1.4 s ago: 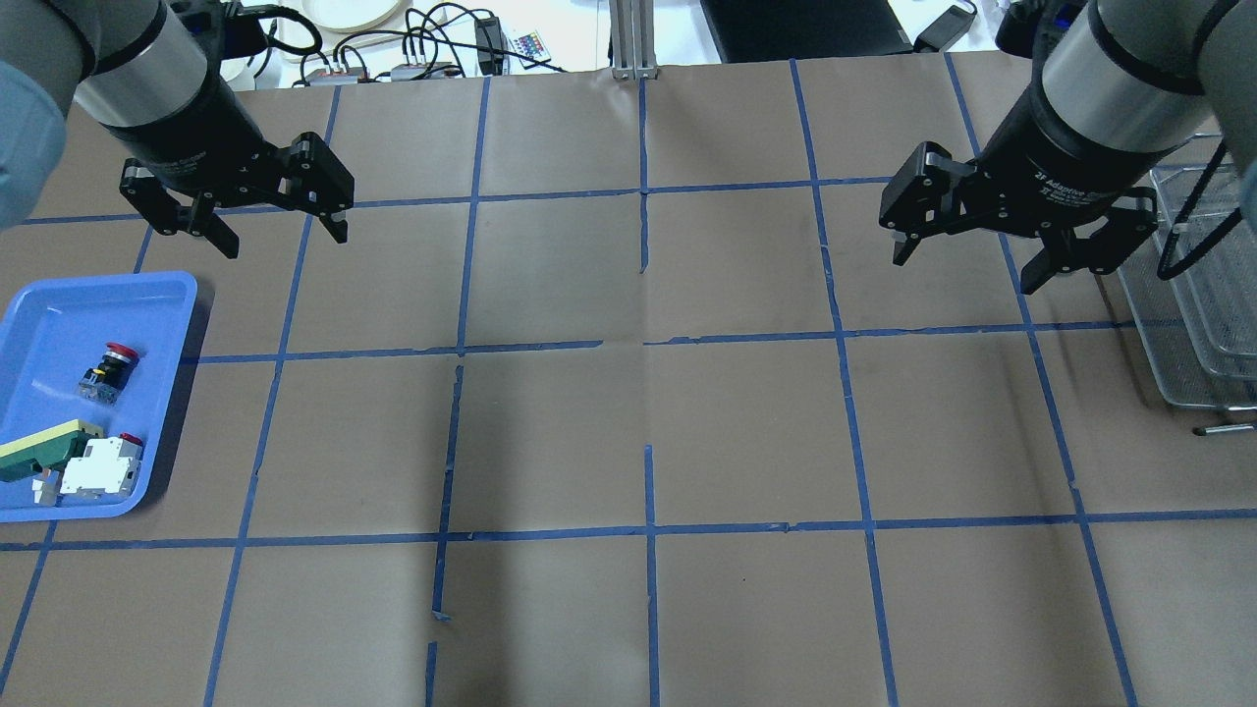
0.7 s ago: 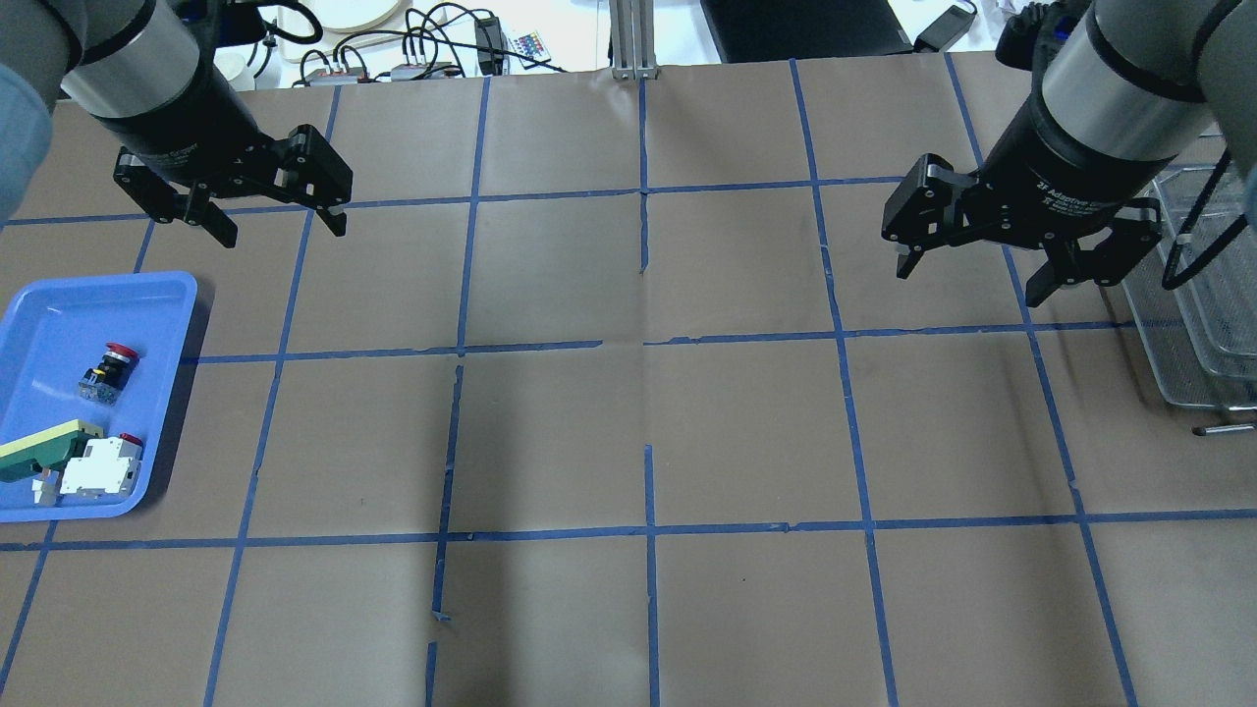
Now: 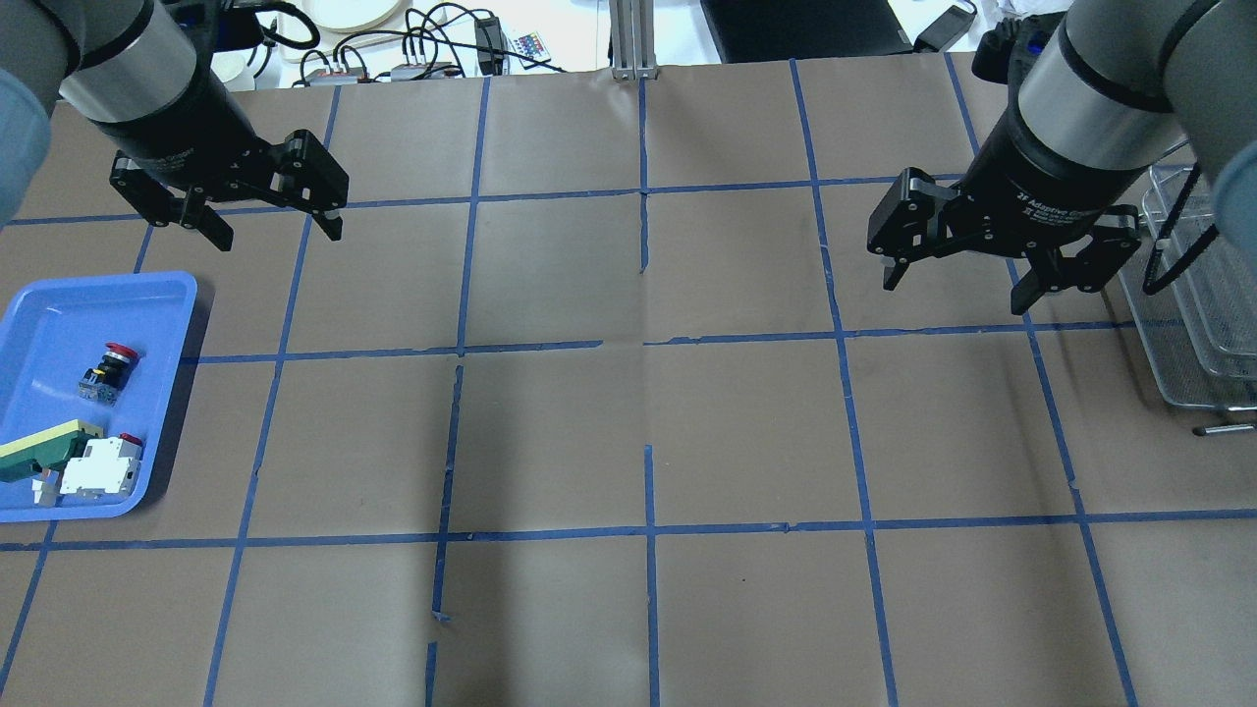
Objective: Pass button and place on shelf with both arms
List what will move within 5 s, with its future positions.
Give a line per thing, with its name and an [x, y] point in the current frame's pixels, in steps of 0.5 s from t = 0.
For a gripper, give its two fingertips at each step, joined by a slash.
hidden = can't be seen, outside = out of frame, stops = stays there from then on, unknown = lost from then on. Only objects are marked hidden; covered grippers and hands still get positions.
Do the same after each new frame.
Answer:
red push button: [108, 371] [108, 371] [108, 371] [108, 371] [108, 371] [108, 371] [108, 371] [108, 371] [108, 371] [102, 367] [141, 316]
robot's left gripper: [234, 242]/[334, 232] [183, 254]/[281, 244] [54, 280]/[141, 285] [26, 307]/[98, 323] [36, 329]/[96, 350] [46, 352]/[102, 375] [64, 379]/[116, 399] [71, 388]/[121, 405] [83, 394]/[121, 406] [85, 394]/[105, 401] [110, 349]/[129, 359]
robot's right gripper: [895, 282]/[1011, 305] [888, 324]/[999, 347] [889, 335]/[1001, 357] [893, 333]/[1005, 356] [889, 321]/[999, 344] [886, 308]/[994, 331] [888, 304]/[995, 328] [889, 302]/[996, 331] [858, 274]/[942, 345] [832, 230]/[889, 324] [805, 190]/[850, 296]

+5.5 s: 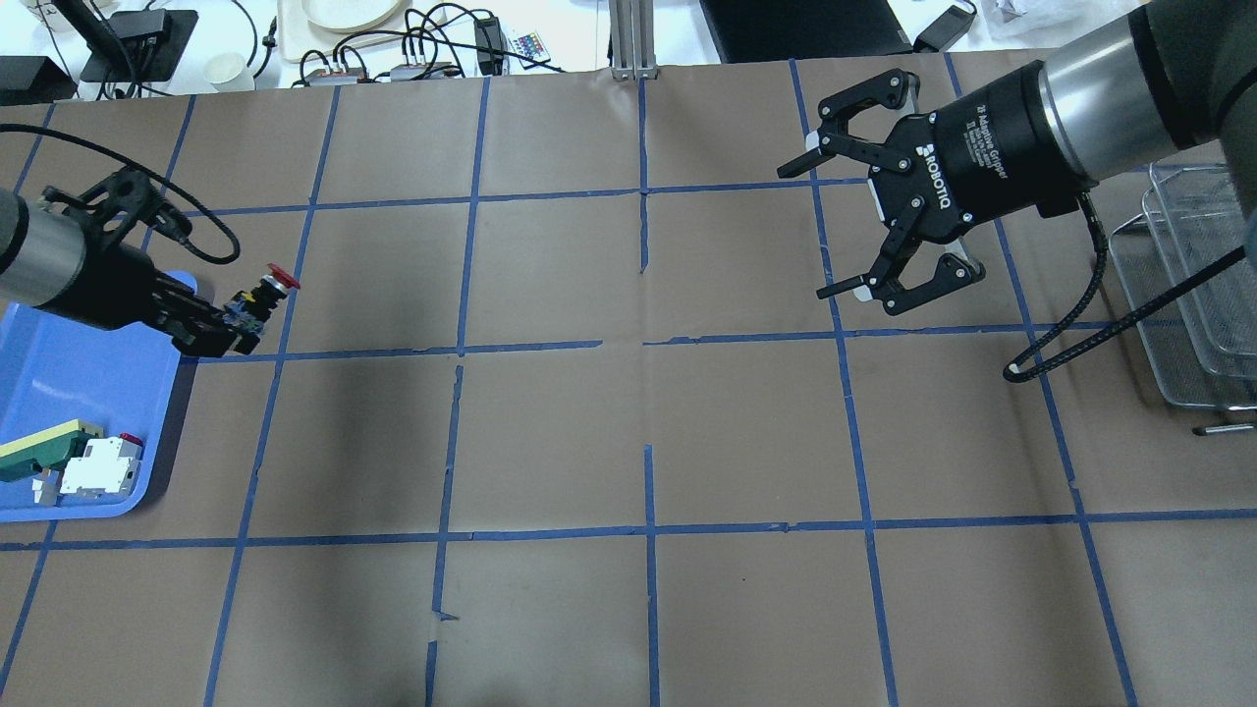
red push button: [261, 300] [418, 324] [548, 346] [592, 348] [625, 344] [639, 346] [649, 352] [654, 353] stops
robot's left gripper: [239, 329]/[255, 344] [409, 346]/[419, 372] [512, 354]/[516, 385] [554, 361]/[557, 391] [584, 353]/[589, 383] [597, 356]/[602, 386] [604, 361]/[609, 391] [609, 363]/[614, 394] stops
robot's right gripper: [789, 180]/[824, 289] [860, 149]/[880, 258] [890, 145]/[904, 253] [872, 150]/[883, 253] [826, 221]/[833, 318] [769, 239]/[778, 339] [750, 246]/[755, 342] [711, 278]/[721, 375] [704, 302]/[714, 396] [701, 305]/[711, 398] [688, 301]/[698, 394]

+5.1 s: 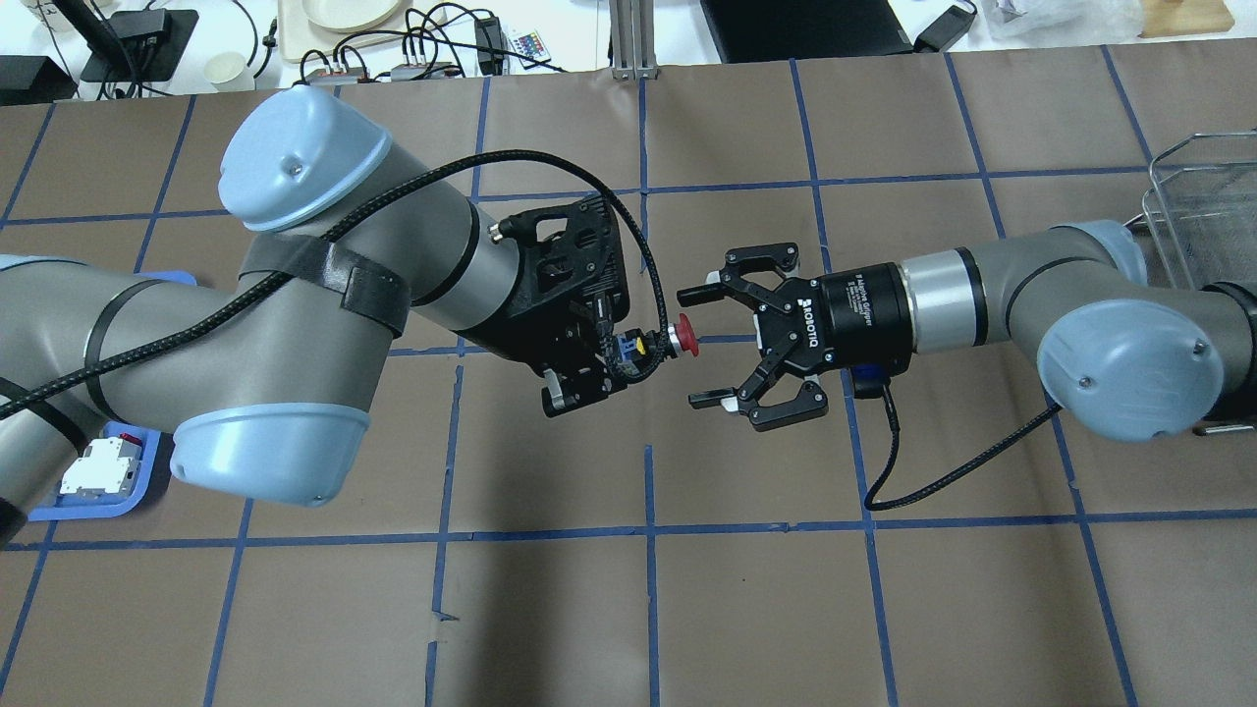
red push button: [658, 346] [658, 346] [658, 349] [659, 351] [665, 340] [677, 331] [755, 306] [890, 264] [1089, 264] [1235, 255] hidden
robot's left gripper: [613, 354]/[618, 386] [613, 353]/[618, 385] [612, 354]/[617, 385] [613, 352]/[617, 384] [611, 339]/[619, 388] [607, 324]/[618, 395] [545, 292]/[564, 378] [413, 256]/[457, 316] [357, 218]/[427, 243] [315, 215]/[399, 214] [240, 252]/[338, 249]
robot's right gripper: [681, 304]/[692, 397] [664, 316]/[677, 410] [662, 320]/[674, 405] [659, 335]/[666, 389] [661, 330]/[665, 368] [674, 311]/[678, 348] [746, 300]/[754, 336] [868, 253]/[892, 288] [1075, 259]/[1119, 275] outside outside

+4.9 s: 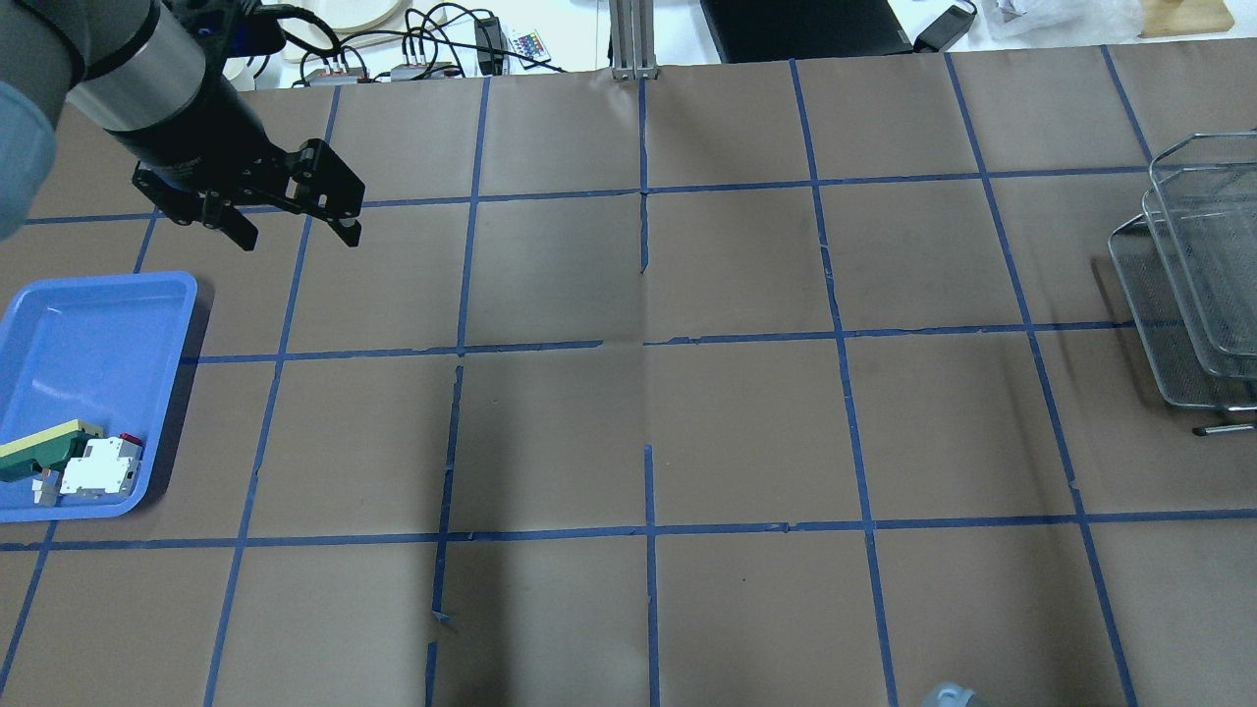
robot's left gripper: [253, 244]/[349, 240] [196, 267]/[303, 269] [217, 257]/[321, 259] [213, 262]/[318, 264] [205, 282]/[313, 284] [193, 263]/[302, 262] [201, 274]/[309, 261] [196, 249]/[304, 235] [203, 219]/[309, 205] [225, 204]/[330, 190] [215, 192]/[324, 185]
robot's right gripper: outside outside outside outside outside outside [1214, 222]/outside [1026, 239]/[1140, 253] [949, 309]/[1069, 323] [888, 302]/[1003, 309] [899, 263]/[1013, 270]

